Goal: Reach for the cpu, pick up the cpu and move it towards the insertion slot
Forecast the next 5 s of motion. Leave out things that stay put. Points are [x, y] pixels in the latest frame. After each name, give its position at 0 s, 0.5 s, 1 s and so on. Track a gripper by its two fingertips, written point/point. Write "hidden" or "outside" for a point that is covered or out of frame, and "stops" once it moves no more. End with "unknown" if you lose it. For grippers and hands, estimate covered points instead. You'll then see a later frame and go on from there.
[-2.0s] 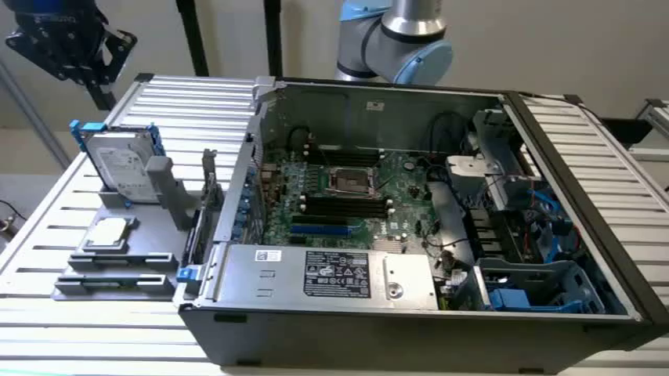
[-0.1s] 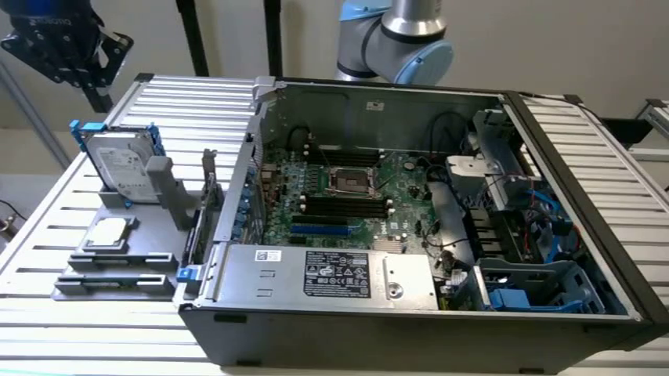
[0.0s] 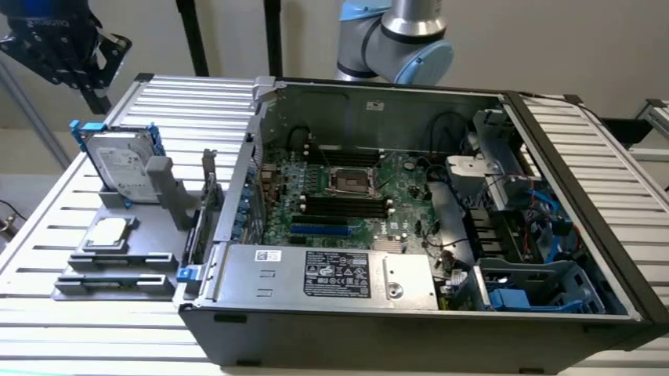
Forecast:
gripper: [106, 107]/[105, 107] [97, 116]/[96, 116] [86, 124]/[85, 124] [75, 130]/[74, 130] [65, 135]/[64, 135] [55, 137]/[54, 137] [56, 137]/[53, 136] [65, 137]/[44, 136] [75, 140]/[36, 138] [82, 145]/[38, 143] [89, 151]/[45, 148]

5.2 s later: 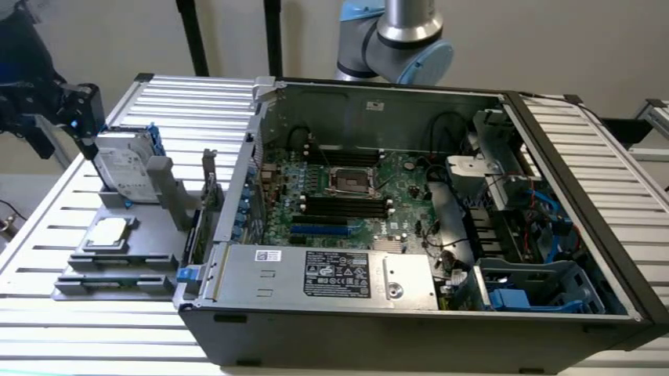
gripper: [91, 153]/[48, 151] [94, 158]/[52, 156] [96, 164]/[54, 163] [98, 171]/[56, 170] [99, 178]/[57, 178] [101, 184]/[59, 184] [103, 189]/[62, 188] [104, 192]/[64, 192] [105, 196]/[66, 196] [106, 200]/[67, 200] [108, 204]/[70, 204]

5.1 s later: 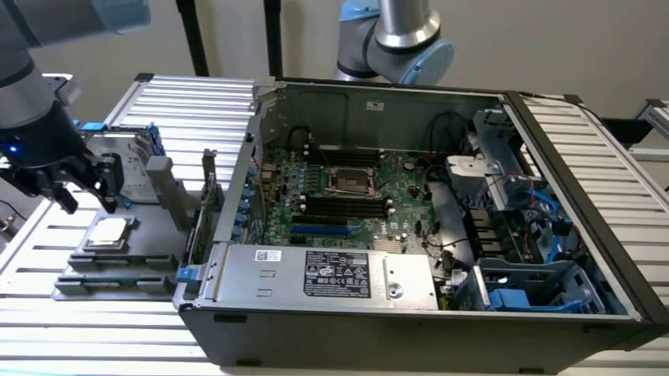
gripper: [109, 204]/[71, 205] [112, 208]/[75, 209] [114, 212]/[77, 212] [117, 215]/[76, 214] [118, 218]/[78, 216] [119, 222]/[79, 220] [120, 223]/[80, 221] stops

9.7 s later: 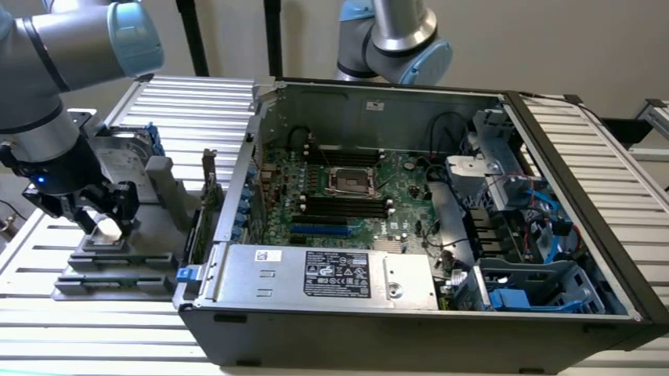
silver square CPU: [109, 233] [109, 233] [109, 233] [109, 233] [106, 229] [104, 225] [100, 219] [95, 209] [90, 199] [88, 188] [92, 177]
gripper: [123, 225]/[87, 224] [123, 225]/[87, 224] [124, 225]/[88, 224] [124, 225]/[88, 224] [122, 225]/[91, 225] [119, 222]/[88, 221] [114, 214]/[82, 213] [110, 205]/[77, 204] [107, 196]/[73, 195] [106, 186]/[70, 184] [107, 175]/[70, 174]

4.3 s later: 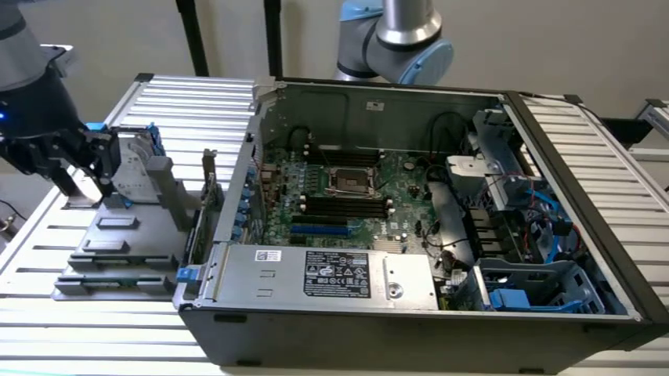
silver square CPU: [87, 193] [90, 181] [94, 170] [97, 158] [113, 151] [128, 145] [143, 138] [158, 134] [173, 130] [188, 127] [205, 124]
gripper: [106, 190]/[71, 189] [105, 179]/[69, 178] [112, 168]/[74, 167] [122, 157]/[83, 155] [137, 149]/[98, 147] [155, 145]/[115, 143] [172, 141]/[133, 139] [189, 137]/[150, 134] [203, 133]/[164, 131] [217, 130]/[178, 128] [233, 128]/[194, 125]

